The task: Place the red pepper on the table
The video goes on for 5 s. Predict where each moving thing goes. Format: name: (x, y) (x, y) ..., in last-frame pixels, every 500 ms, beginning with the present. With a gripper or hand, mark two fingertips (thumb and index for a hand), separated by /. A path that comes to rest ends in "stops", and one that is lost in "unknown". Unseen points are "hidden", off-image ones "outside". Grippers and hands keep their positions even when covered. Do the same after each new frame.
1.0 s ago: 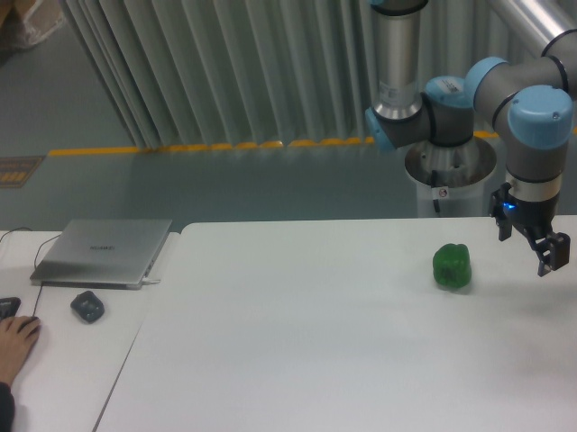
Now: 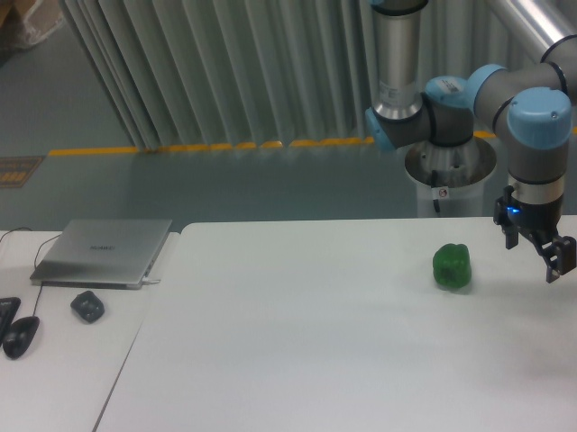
human hand: outside outside outside outside outside outside (1, 319)/(15, 305) (3, 329)/(18, 317) (7, 334)/(22, 319) stops
gripper: (554, 277)/(515, 248) outside/(562, 259) outside outside outside outside outside outside outside outside outside

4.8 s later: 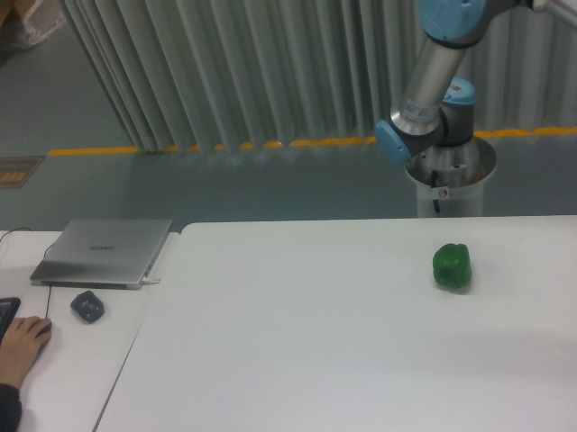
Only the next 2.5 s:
red pepper: hidden hidden (536, 305) (498, 328) (485, 348) (484, 350)
gripper: outside outside (551, 308)/(536, 295) (499, 328)/(486, 315) (502, 352)/(488, 340) (504, 357)/(479, 333)

